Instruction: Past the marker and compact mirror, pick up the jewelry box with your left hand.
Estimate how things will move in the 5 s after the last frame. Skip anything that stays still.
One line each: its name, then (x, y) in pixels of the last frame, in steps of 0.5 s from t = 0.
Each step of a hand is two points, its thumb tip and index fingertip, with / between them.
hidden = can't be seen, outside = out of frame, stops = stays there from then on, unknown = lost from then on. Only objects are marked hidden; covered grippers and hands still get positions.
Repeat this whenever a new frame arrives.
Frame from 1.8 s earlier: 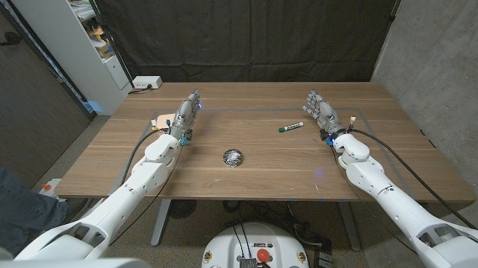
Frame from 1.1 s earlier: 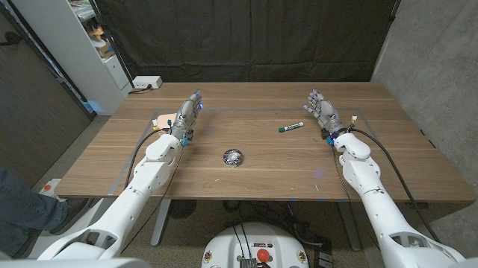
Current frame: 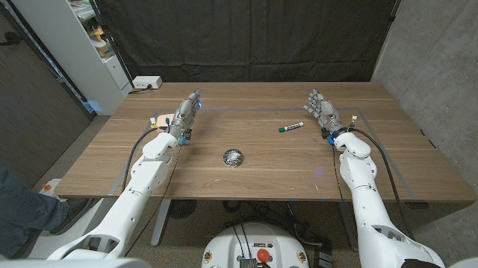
left hand: (196, 92)/(199, 90) (195, 92)/(198, 90) (194, 92)/(197, 90) (191, 93)/(194, 90) (187, 93)/(191, 89) (184, 92)/(187, 89) (180, 91)/(182, 88) (177, 90)/(178, 87) (175, 88)/(174, 85) (174, 87)/(170, 84) (172, 85)/(167, 82)

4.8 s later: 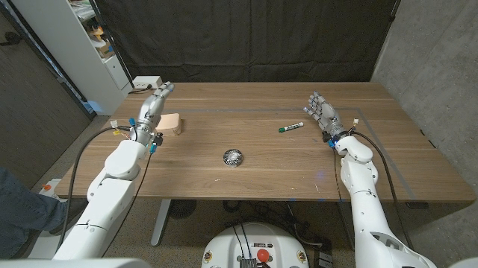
left hand: (173, 86)/(168, 83) (172, 85)/(165, 81) (171, 85)/(163, 79) (170, 85)/(160, 77) (170, 85)/(158, 76) (169, 87)/(157, 76) (167, 87)/(154, 76) (166, 88)/(151, 76) (166, 88)/(151, 74) stops

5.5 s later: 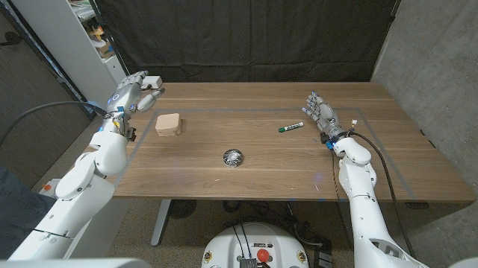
left hand: (164, 89)/(147, 72) (162, 91)/(145, 74) (163, 93)/(146, 74) (163, 96)/(146, 76) (162, 98)/(147, 77) (162, 100)/(148, 79) (163, 103)/(150, 83) (164, 106)/(151, 86) (164, 108)/(152, 89) (165, 110)/(153, 91) (167, 112)/(156, 95)

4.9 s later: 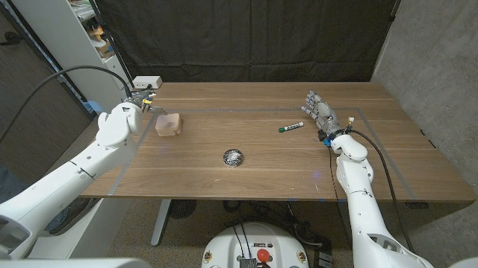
left hand: (167, 112)/(155, 94) (171, 115)/(159, 97) (174, 118)/(161, 100) (177, 121)/(162, 104) (179, 124)/(163, 107) (181, 126)/(165, 110) (184, 129)/(167, 112) (185, 130)/(167, 114) stops

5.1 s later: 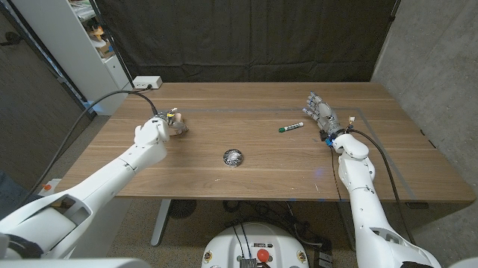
pale pink jewelry box: (171, 124) (173, 124) (173, 124) (172, 124) (171, 125) (170, 125) (169, 125) (168, 122) (167, 119) (166, 116) (166, 111)
left hand: (187, 130)/(169, 116) (187, 130)/(170, 116) (187, 130)/(170, 116) (186, 130)/(169, 116) (185, 130)/(168, 116) (184, 131)/(167, 117) (183, 130)/(166, 116) (182, 127)/(165, 114) (182, 124)/(164, 111) (181, 121)/(163, 108) (181, 116)/(163, 104)

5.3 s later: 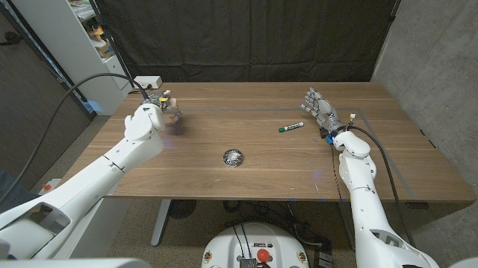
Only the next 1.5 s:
pale pink jewelry box: (166, 109) (166, 104) (166, 99) (166, 97)
left hand: (181, 114)/(163, 101) (182, 110)/(163, 97) (182, 106)/(163, 92) (182, 104)/(163, 89)

